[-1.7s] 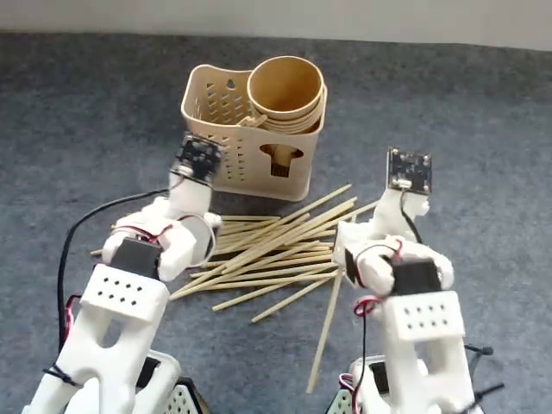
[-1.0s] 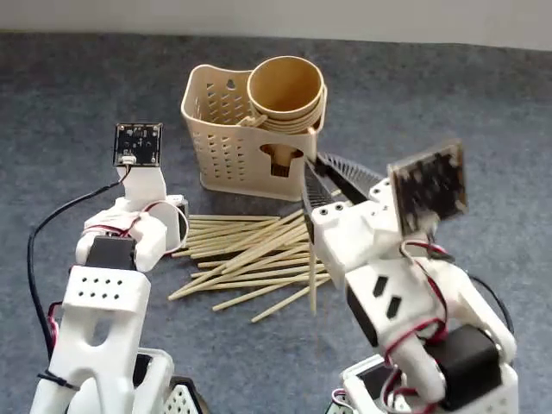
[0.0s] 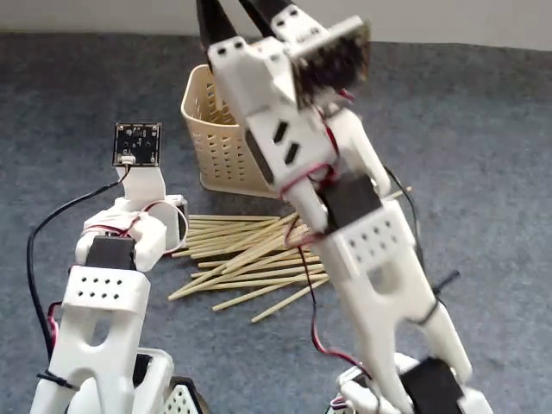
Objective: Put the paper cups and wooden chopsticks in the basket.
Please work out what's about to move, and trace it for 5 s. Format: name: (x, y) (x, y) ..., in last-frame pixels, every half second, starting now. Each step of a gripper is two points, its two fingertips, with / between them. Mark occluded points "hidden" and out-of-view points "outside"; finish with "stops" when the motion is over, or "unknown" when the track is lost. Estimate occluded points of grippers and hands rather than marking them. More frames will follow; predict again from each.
wooden chopstick: (213, 41) (220, 77) (227, 109) (234, 127) (240, 144) stops
wooden chopstick: (342, 218) (342, 218) (342, 218) (342, 218) (342, 218) (342, 218) (342, 218) (342, 218) (353, 230) (350, 230) (337, 223)
wooden chopstick: (288, 239) (288, 239) (288, 239) (288, 239) (288, 239) (288, 239) (288, 239) (288, 239) (291, 242) (294, 246) (298, 251)
right gripper: (200, 0)/(212, 0) (198, 0)/(217, 0) (207, 12)/(232, 11) (261, 71)/(286, 67) (314, 129)/(340, 123) (371, 179)/(394, 179) (374, 198)/(394, 203) (373, 196)/(391, 203) (373, 199)/(384, 203) (364, 186)/(372, 189) (349, 163)/(357, 165)

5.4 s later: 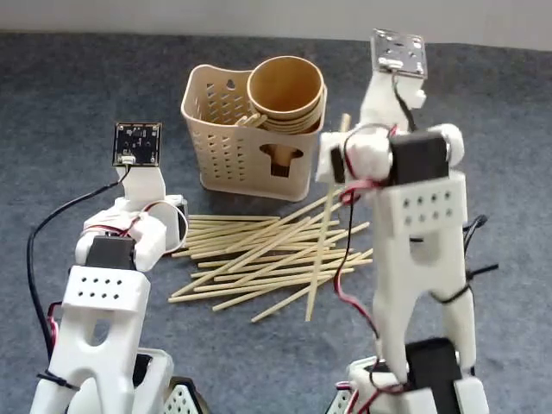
wooden chopstick: (327, 217) (282, 142) (237, 67) (228, 29) (237, 67) hidden hidden (236, 142) stops
right gripper: (336, 145)/(345, 146) (294, 85)/(303, 85) (252, 24)/(262, 24) (229, 4)/(240, 4) (231, 25)/(245, 23) (242, 53)/(263, 45) (303, 105)/(324, 100) (351, 160)/(372, 158) (348, 214)/(368, 218) (348, 225)/(365, 232) (349, 225)/(362, 233)

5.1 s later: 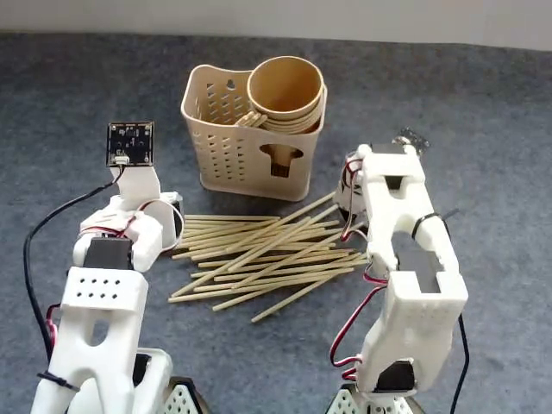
wooden chopstick: (300, 254) (310, 265) (303, 260) (296, 255) (289, 250) (277, 235) (255, 168) (249, 82) (257, 25) (255, 52) (243, 92)
right gripper: (349, 224)/(361, 232) (351, 217)/(358, 222) (340, 197)/(348, 201) (330, 177)/(338, 180) (319, 156)/(328, 159) (292, 147)/(302, 148) (272, 79)/(286, 79) (278, 20)/(292, 21) (292, 0)/(304, 0) (281, 8)/(292, 9) (258, 29)/(270, 30)

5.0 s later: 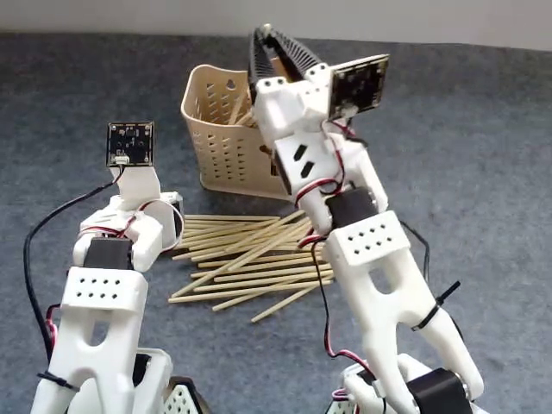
wooden chopstick: (243, 92) hidden (229, 140) stops
wooden chopstick: (291, 234) (291, 234) (291, 234) (291, 234) (291, 234) (291, 234) (291, 234) (295, 241) (301, 251) (303, 258) (299, 256)
right gripper: (258, 29)/(270, 30) (229, 66)/(254, 58) (241, 116)/(267, 103) (307, 171)/(329, 163) (317, 193)/(337, 191) (327, 215)/(345, 219) (326, 211)/(341, 220) (327, 211)/(338, 218) (329, 212)/(337, 218) (327, 203)/(335, 207) (317, 186)/(327, 188)

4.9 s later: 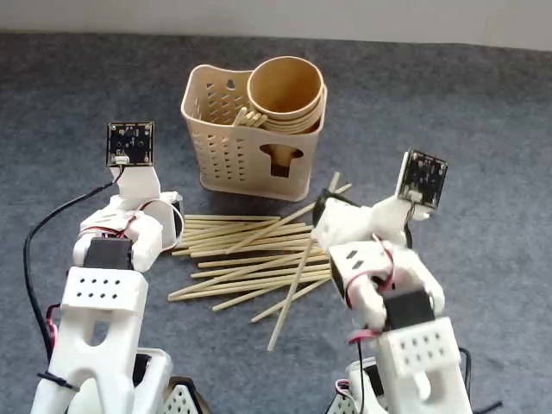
wooden chopstick: (303, 262) (283, 230) (263, 198) (245, 159) (220, 122) (213, 114) (220, 124) (224, 132) (224, 138) (224, 144) (224, 146)
right gripper: (324, 191)/(334, 194) (287, 165)/(298, 165) (249, 140)/(262, 137) (220, 95)/(233, 91) (186, 62)/(198, 58) (177, 65)/(191, 57) (187, 84)/(205, 72) (222, 113)/(241, 103) (272, 149)/(293, 145) (323, 185)/(344, 187) (328, 192)/(348, 196)

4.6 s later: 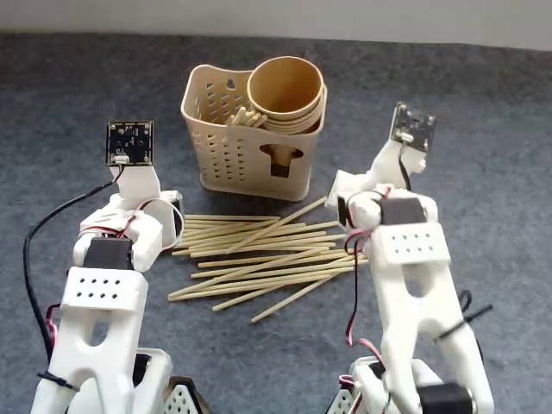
wooden chopstick: (288, 218) (288, 218) (291, 221) (310, 242) (318, 251) (321, 263) (317, 280) (310, 288) (305, 293) (292, 261) (270, 216)
right gripper: (333, 192)/(354, 196) (327, 192)/(346, 196) (327, 195)/(339, 199) (334, 199)/(342, 201) (338, 203)/(346, 206) (342, 215)/(350, 218) (339, 224)/(347, 227) (330, 223)/(338, 226) (322, 223)/(331, 225) (311, 195)/(321, 196) (283, 170)/(295, 169)

